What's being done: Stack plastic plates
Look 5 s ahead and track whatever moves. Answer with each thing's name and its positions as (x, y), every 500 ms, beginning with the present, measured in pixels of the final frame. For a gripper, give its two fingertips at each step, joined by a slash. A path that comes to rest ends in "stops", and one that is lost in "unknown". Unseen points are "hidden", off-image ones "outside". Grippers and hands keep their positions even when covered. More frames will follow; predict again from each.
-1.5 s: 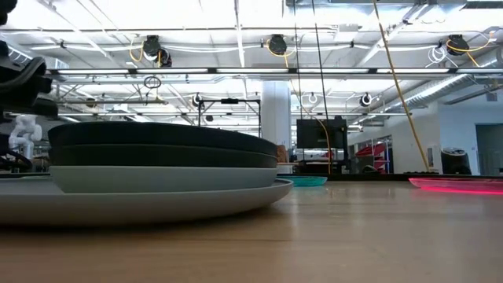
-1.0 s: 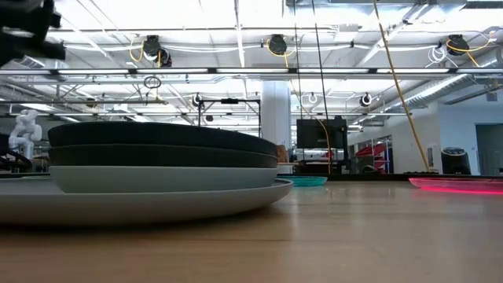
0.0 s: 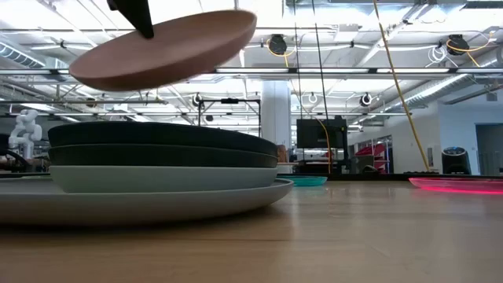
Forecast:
terracotta plate: (163, 50) (163, 81) (163, 112) (163, 130) stops
robot's left gripper: (149, 38)/(149, 37) (170, 62)/(170, 61) (172, 74)/(172, 72) (175, 71)/(172, 69) (156, 27)/(151, 27) (153, 50)/(152, 53) (144, 65)/(145, 69) (138, 74)/(138, 79) stops
robot's right gripper: outside outside outside outside (341, 14)/(340, 16) (300, 57)/(301, 58) (272, 93)/(273, 94) (270, 142)/(276, 143) (271, 178)/(276, 177) (276, 184)/(278, 183) (284, 189)/(287, 188)

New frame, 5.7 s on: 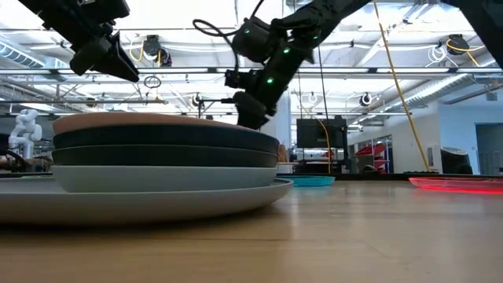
orange plate: hidden hidden hidden hidden (203, 98) (192, 85) hidden hidden hidden hidden hidden
robot's right gripper: (234, 142)/(239, 141) (210, 174)/(213, 172) (212, 185)/(213, 183) (216, 141)/(216, 141) (208, 73)/(208, 73) (206, 41)/(206, 44) (202, 26)/(201, 41) (240, 66)/(239, 78) (259, 114)/(259, 117) (280, 160)/(281, 158) (296, 186)/(297, 183)

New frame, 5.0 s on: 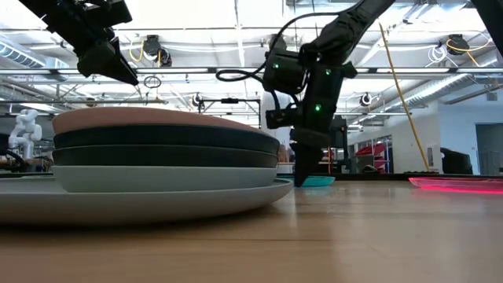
translucent teal plate: (304, 181) (304, 181) (261, 139) (217, 97) (174, 53) (176, 50) (192, 67) hidden hidden hidden hidden
robot's left gripper: (137, 78)/(138, 83) (137, 78)/(138, 83) (138, 78)/(138, 83) (138, 78)/(139, 83) (138, 78)/(139, 83) (138, 78)/(139, 83) (138, 78)/(139, 83) (138, 78)/(139, 83) (138, 78)/(139, 83) (138, 78)/(139, 83) (128, 123)/(128, 126)
robot's right gripper: (296, 186)/(297, 183) (295, 185)/(295, 184) (281, 164)/(281, 164) (234, 99)/(234, 99) (191, 15)/(191, 15) outside (215, 6)/(214, 9) (216, 0)/(211, 16) (219, 13)/(215, 28) (240, 53)/(236, 63) (300, 101)/(295, 104)

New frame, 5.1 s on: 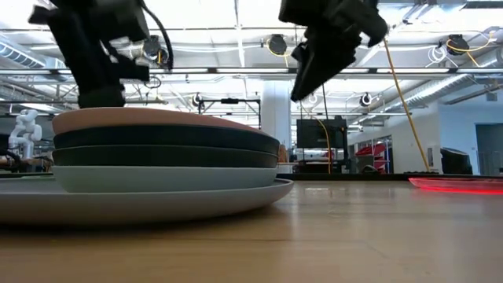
translucent yellow-green plate: (67, 181) (67, 181) (67, 181) (67, 181) (73, 181) hidden hidden (156, 104) (173, 65) (168, 70) (158, 84)
robot's left gripper: (125, 137)/(125, 140) (114, 169)/(117, 174) (112, 171)/(116, 176) (99, 178)/(104, 183) (102, 180)/(102, 180) (109, 165)/(109, 165) (124, 138)/(124, 138) (141, 80)/(141, 80) (141, 21)/(141, 21) (130, 16)/(130, 16) (130, 13)/(130, 13)
robot's right gripper: (297, 99)/(293, 100) (278, 50)/(276, 53) (277, 53)/(275, 56) (278, 54)/(276, 58) (278, 55)/(276, 58) (278, 55)/(276, 58) (278, 54)/(276, 58) (278, 54)/(276, 58) (279, 54)/(276, 58) (277, 57)/(275, 61) (276, 64)/(274, 67)

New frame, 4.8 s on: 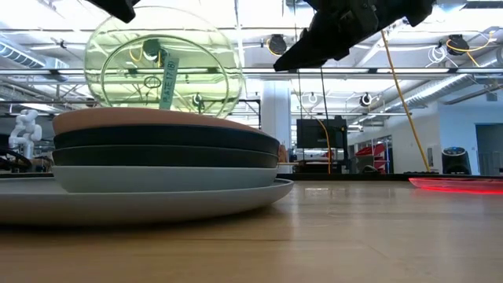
translucent yellow-green plate: (163, 69) (149, 106) hidden hidden hidden hidden hidden hidden hidden hidden hidden
translucent pink plate: (464, 185) (464, 185) (464, 185) (464, 185) (464, 185) (464, 185) (454, 183) (373, 152) (271, 60) (211, 26) (182, 64)
robot's left gripper: (129, 15)/(129, 15) (133, 16)/(127, 10) (143, 21)/(134, 14) (127, 47)/(118, 44) (127, 51)/(118, 49) (122, 50)/(113, 47) (122, 50)/(113, 47) (115, 20)/(109, 20) (110, 6)/(106, 6) stops
robot's right gripper: (276, 64)/(274, 67) (276, 64)/(274, 67) (276, 64)/(274, 68) (301, 112)/(305, 115) (401, 157)/(408, 156) (417, 179)/(424, 175) (422, 186)/(423, 185) (376, 149)/(376, 149) (282, 37)/(282, 37) outside (248, 21)/(245, 21)

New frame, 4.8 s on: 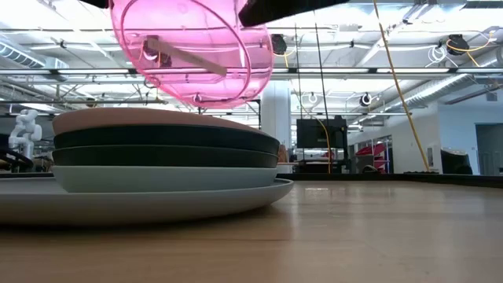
robot's left gripper: (109, 5)/(106, 4) (109, 5)/(106, 4) (106, 11)/(103, 11) (126, 24)/(123, 25) (163, 37)/(157, 37) (134, 50)/(134, 50) (120, 41)/(120, 40) (121, 73)/(121, 73) (122, 82)/(122, 82) stops
robot's right gripper: (246, 20)/(245, 20) (253, 24)/(245, 26) (262, 57)/(254, 59) (289, 60)/(288, 60) (322, 47)/(322, 48) (358, 52)/(357, 52) (374, 49)/(374, 50) (377, 67)/(377, 68) (376, 78)/(375, 78) (376, 109)/(376, 109) (376, 109)/(376, 109)

